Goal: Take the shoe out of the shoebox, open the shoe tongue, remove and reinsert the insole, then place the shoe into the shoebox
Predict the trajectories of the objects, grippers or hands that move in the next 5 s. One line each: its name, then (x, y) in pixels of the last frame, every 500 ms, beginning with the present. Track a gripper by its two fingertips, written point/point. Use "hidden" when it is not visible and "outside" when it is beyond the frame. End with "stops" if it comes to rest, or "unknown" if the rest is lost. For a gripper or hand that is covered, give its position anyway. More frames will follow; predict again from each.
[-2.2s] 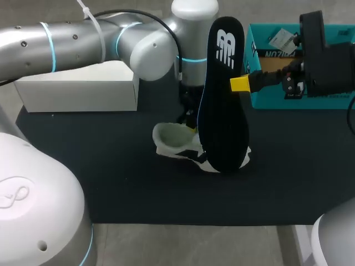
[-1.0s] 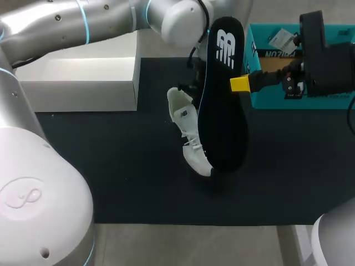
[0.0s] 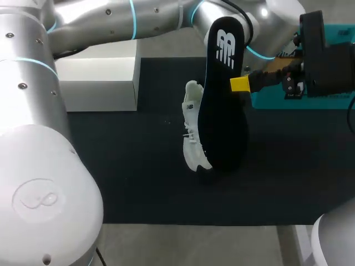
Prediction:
black and blue insole: (224, 98) (224, 98) (224, 98) (224, 98) (224, 98) (228, 94) (252, 76) (271, 65) (290, 54) (285, 46) (274, 38)
robot's left gripper: (206, 113)/(205, 113) (203, 113)/(202, 113) (198, 115)/(198, 115) (211, 121)/(201, 115) (229, 102)/(203, 98) (242, 76)/(213, 79) (248, 57)/(218, 66) (238, 50)/(212, 65) (232, 44)/(212, 65) (230, 35)/(214, 58) (235, 27)/(228, 49)
robot's right gripper: (231, 86)/(232, 86) (231, 86)/(232, 86) (231, 86)/(232, 86) (231, 86)/(232, 86) (231, 86)/(232, 86) (231, 86)/(232, 86) (260, 60)/(260, 60) (309, 38)/(309, 38) (310, 35)/(310, 35) (304, 38)/(304, 38) (285, 28)/(285, 28)

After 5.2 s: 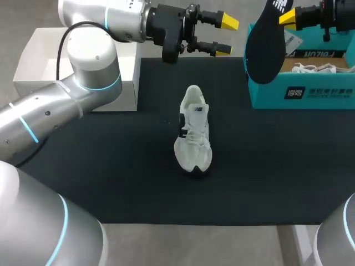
black and blue insole: (269, 35) (260, 31) (254, 33) (249, 35) (244, 36) (232, 36) (217, 37) (215, 39) stops
robot's left gripper: (237, 28)/(232, 50) (244, 24)/(242, 49) (249, 33)/(249, 44) (255, 41)/(254, 42) (244, 40)/(244, 41) (228, 36)/(228, 37) (218, 38)/(218, 39) (216, 42)/(216, 44) stops
robot's right gripper: (278, 22)/(278, 22) (265, 15)/(265, 16) (260, 19)/(260, 19) (260, 17)/(261, 21) outside/(269, 18) (278, 11)/(280, 29) (293, 39)/(292, 59) (296, 36)/(297, 54) stops

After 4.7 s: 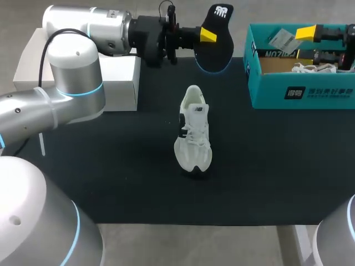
black and blue insole: (215, 39) (215, 39) (210, 35) (208, 28) (206, 33) (204, 39) (203, 48) (202, 56) (204, 59) (208, 59) (212, 59)
robot's left gripper: (216, 41)/(215, 42) (216, 39)/(216, 40) (212, 35)/(212, 37) (211, 29)/(211, 31) (203, 33)/(203, 34) (205, 36)/(205, 36) (205, 45)/(205, 46) (204, 45)/(204, 45) (204, 40)/(204, 39) (206, 40)/(206, 39) (211, 43)/(211, 42)
robot's right gripper: (296, 36)/(297, 54) (296, 36)/(297, 54) (296, 36)/(297, 54) (296, 36)/(297, 54) (296, 36)/(297, 54) (296, 36)/(297, 54) (296, 36)/(297, 54) (296, 36)/(297, 54) (296, 36)/(297, 54) (296, 36)/(297, 54) (284, 25)/(290, 46)

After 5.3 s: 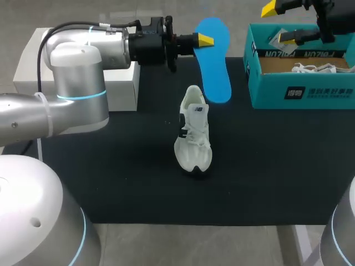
robot's right gripper: (262, 15)/(277, 38) (230, 17)/(258, 37) (212, 25)/(247, 38) (203, 30)/(242, 32) (193, 29)/(231, 30) (193, 29)/(231, 30) (193, 29)/(231, 30) (191, 26)/(229, 28) (207, 25)/(244, 34) (233, 30)/(261, 45) (242, 31)/(259, 51)

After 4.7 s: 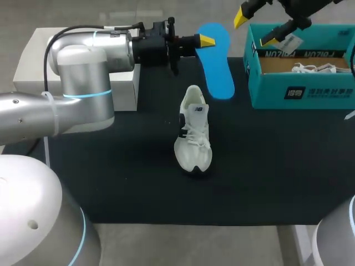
black and blue insole: (216, 60) (216, 60) (216, 60) (216, 60) (216, 58) (215, 51) (214, 44) (214, 41) stops
robot's left gripper: (214, 45)/(214, 44) (214, 45)/(214, 44) (214, 45)/(214, 44) (214, 45)/(214, 44) (214, 45)/(214, 44) (214, 38)/(214, 38) (213, 31)/(213, 31) (214, 35)/(214, 36) (213, 39)/(213, 40) (213, 41)/(212, 43) (213, 38)/(213, 40)
robot's right gripper: (235, 26)/(259, 43) (248, 34)/(261, 57) (264, 40)/(266, 65) (265, 40)/(264, 65) stops

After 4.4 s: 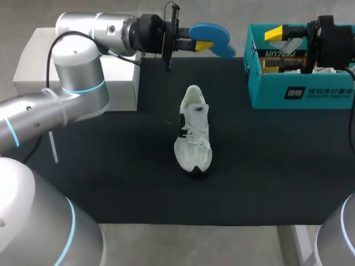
black and blue insole: (214, 40) (214, 40) (213, 39) (214, 43) (231, 44) (237, 38) (241, 34) (243, 35) (245, 31) (246, 24) (246, 16)
robot's left gripper: (213, 41)/(213, 42) (213, 40)/(213, 42) (213, 39)/(213, 40) (215, 46)/(215, 47) (233, 47)/(232, 48) (241, 43)/(241, 43) (243, 40)/(243, 41) (236, 36)/(234, 48) (194, 31)/(189, 55) (148, 41)/(140, 65) (107, 55)/(96, 78)
robot's right gripper: (264, 38)/(263, 63) (264, 38)/(263, 63) (264, 38)/(263, 63) (265, 35)/(263, 58) (252, 30)/(253, 48) (247, 37)/(247, 45) (246, 42)/(246, 44) (246, 43)/(246, 44) (251, 42)/(251, 43) (250, 39)/(250, 40) (250, 26)/(250, 27)

